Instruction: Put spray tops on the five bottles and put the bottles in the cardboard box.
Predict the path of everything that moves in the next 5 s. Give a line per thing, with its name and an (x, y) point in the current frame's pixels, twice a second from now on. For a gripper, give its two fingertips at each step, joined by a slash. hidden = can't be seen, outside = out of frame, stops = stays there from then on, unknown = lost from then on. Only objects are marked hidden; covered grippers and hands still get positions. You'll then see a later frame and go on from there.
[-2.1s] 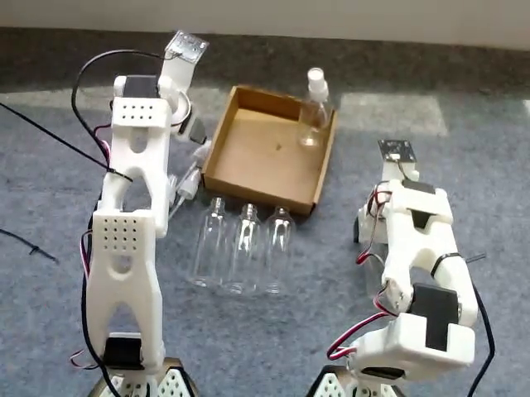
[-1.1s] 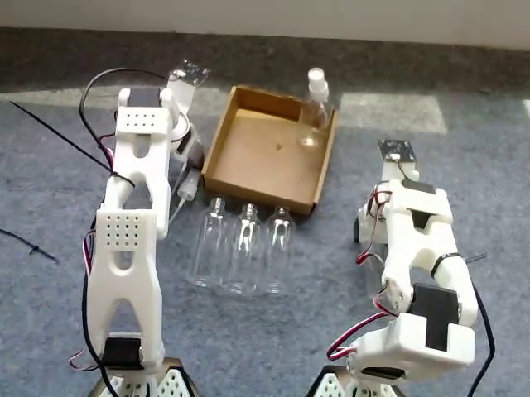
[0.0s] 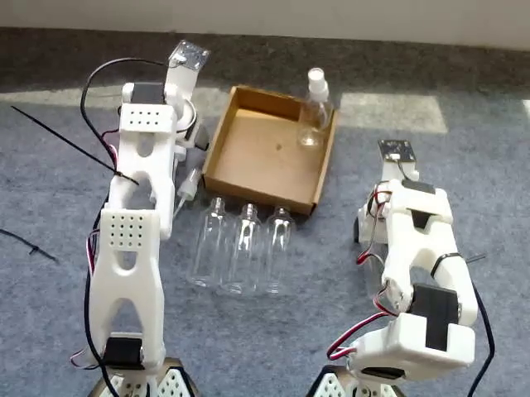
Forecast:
white spray top with tube: (176, 166) (179, 166) (148, 153) (116, 139) (156, 124) (212, 109) (253, 106) (283, 109) (313, 113) (307, 103) (307, 105)
clear plastic bottle: (378, 260) (378, 260) (384, 260) (390, 260) (367, 244) (337, 223) (316, 219) (302, 225) (287, 231) stops
left gripper: (173, 143)/(204, 150) (176, 155)/(191, 159) (143, 141)/(161, 144) (109, 127)/(130, 129) (148, 110)/(175, 115) (206, 92)/(238, 102) (247, 86)/(282, 98) (279, 87)/(313, 100) (310, 89)/(344, 102) (302, 78)/(338, 91) (303, 80)/(338, 94)
right gripper: (357, 241)/(394, 246) (357, 241)/(394, 246) (364, 243)/(401, 248) (370, 244)/(408, 250) (345, 226)/(384, 226) (312, 201)/(353, 194) (288, 198)/(331, 186) (270, 209)/(315, 193) (253, 220)/(299, 200) (251, 221)/(291, 199) (252, 222)/(290, 200)

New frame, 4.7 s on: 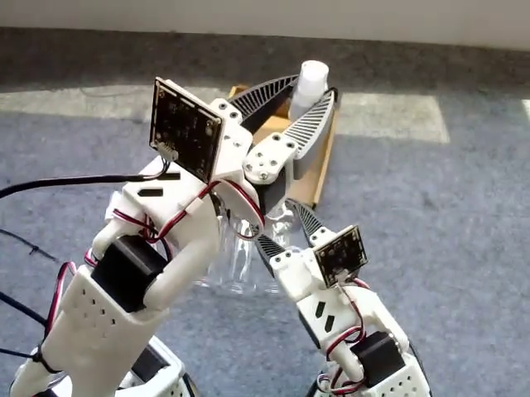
white spray top with tube: (303, 101) (309, 108) (305, 129) (293, 154) (296, 175) (296, 180) (298, 182) (302, 187) (311, 179) (323, 163) (335, 147)
clear plastic bottle: (285, 229) (285, 230) (290, 228) (308, 219) (309, 219) (309, 219) (309, 219) (309, 219) (315, 212) (324, 201) (334, 189)
left gripper: (299, 77)/(335, 90) (306, 83)/(340, 96) (300, 107)/(332, 120) (285, 133)/(317, 144) (284, 150)/(320, 163) (282, 136)/(324, 156) (274, 131)/(315, 154) (274, 135)/(313, 156) (260, 144)/(298, 162) (237, 156)/(276, 172) (214, 168)/(253, 182)
right gripper: (252, 222)/(287, 199) (252, 222)/(292, 201) (257, 220)/(300, 200) (278, 208)/(316, 186) (280, 214)/(320, 184) (279, 210)/(320, 183) (278, 209)/(319, 182) (279, 209)/(319, 183) (286, 198)/(329, 177) (297, 179)/(344, 169) (308, 160)/(359, 160)

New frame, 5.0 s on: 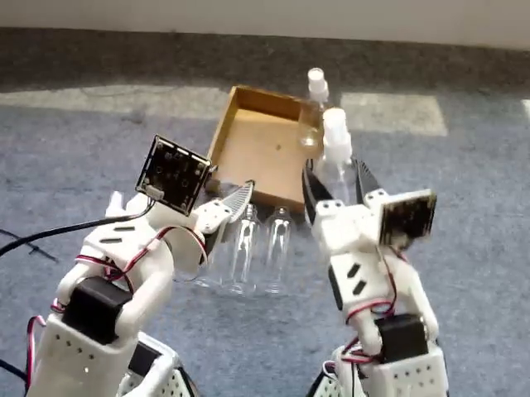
white spray top with tube: (335, 147) (311, 91) (314, 142) (318, 138) (316, 119) (312, 107) (308, 106) (311, 110) stops
clear plastic bottle: (334, 189) (313, 136) (314, 184) (317, 175) (315, 155) (311, 141) (307, 138) (309, 141) stops
left gripper: (214, 168)/(253, 182) (222, 227)/(246, 241) (262, 218)/(291, 227) (261, 221)/(289, 231) (247, 221)/(275, 231) (238, 218)/(267, 229) stops
right gripper: (308, 160)/(359, 160) (284, 112)/(336, 109) (283, 156)/(331, 154) (289, 147)/(335, 144) (290, 128)/(335, 127) (289, 118)/(330, 116) (288, 118)/(327, 115) (291, 121)/(330, 117) stops

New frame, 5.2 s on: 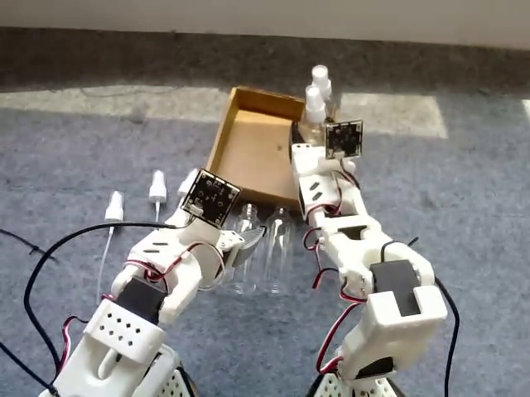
white spray top with tube: (315, 112) (313, 112) (320, 112) (320, 116) (320, 116) (329, 116) (327, 115) (330, 116) (333, 117) (326, 115) (322, 115)
right gripper: (295, 122)/(332, 117) (296, 122)/(332, 117) (299, 121)/(336, 115) (299, 122)/(338, 115) (300, 121)/(341, 114) (306, 117)/(356, 112) (309, 112)/(360, 108) (308, 114)/(364, 111) (309, 115)/(369, 113) (308, 109)/(369, 107) (308, 101)/(370, 99)

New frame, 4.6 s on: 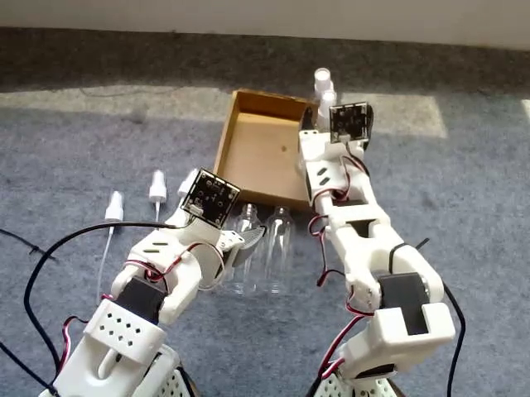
clear plastic bottle: (277, 251) (277, 251) (277, 251) (277, 251) (277, 251) (277, 251) (277, 251) (277, 251) (277, 251) (279, 252) (290, 258)
left gripper: (238, 217)/(266, 227) (238, 217)/(266, 227) (238, 217)/(266, 227) (238, 217)/(266, 227) (238, 217)/(266, 227) (238, 217)/(266, 227) (208, 202)/(239, 209) (127, 207)/(159, 206) (93, 239)/(122, 236) (99, 254)/(127, 251) (100, 254)/(128, 251)
right gripper: (308, 108)/(369, 105) (308, 99)/(370, 98) (308, 90)/(371, 91) (308, 87)/(375, 88) (308, 87)/(381, 88) (311, 73)/(393, 76) (310, 73)/(401, 82) (284, 157)/(360, 152) (265, 227)/(318, 213) (262, 245)/(305, 233) (273, 262)/(311, 249)

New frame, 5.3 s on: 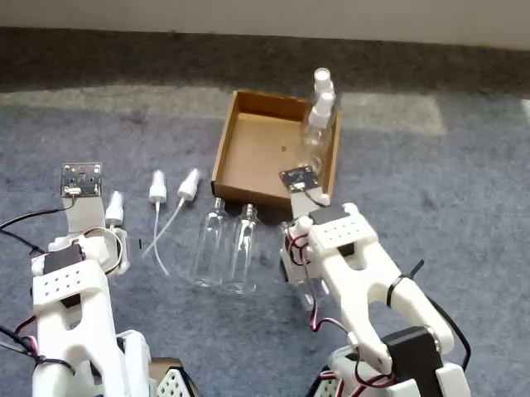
clear plastic bottle: (301, 265) (359, 266) (403, 265) (425, 263) (441, 260) (444, 259) (443, 255) (444, 244) (444, 244) (450, 241) (454, 240)
left gripper: (100, 254)/(128, 251) (102, 256)/(132, 253) (104, 257)/(135, 254) (104, 258)/(136, 255) (104, 258)/(136, 255) (104, 258)/(136, 255) (104, 258)/(136, 255) (104, 258)/(136, 255) (104, 258)/(136, 255) (109, 252)/(143, 250) (112, 248)/(147, 246)
right gripper: (285, 275)/(320, 261) (340, 273)/(377, 270) (381, 267)/(420, 273) (402, 257)/(441, 266) (415, 249)/(454, 259) (417, 245)/(456, 255) (418, 242)/(456, 252) (421, 234)/(456, 243) (421, 237)/(456, 246) (427, 231)/(464, 242) (431, 228)/(468, 239)

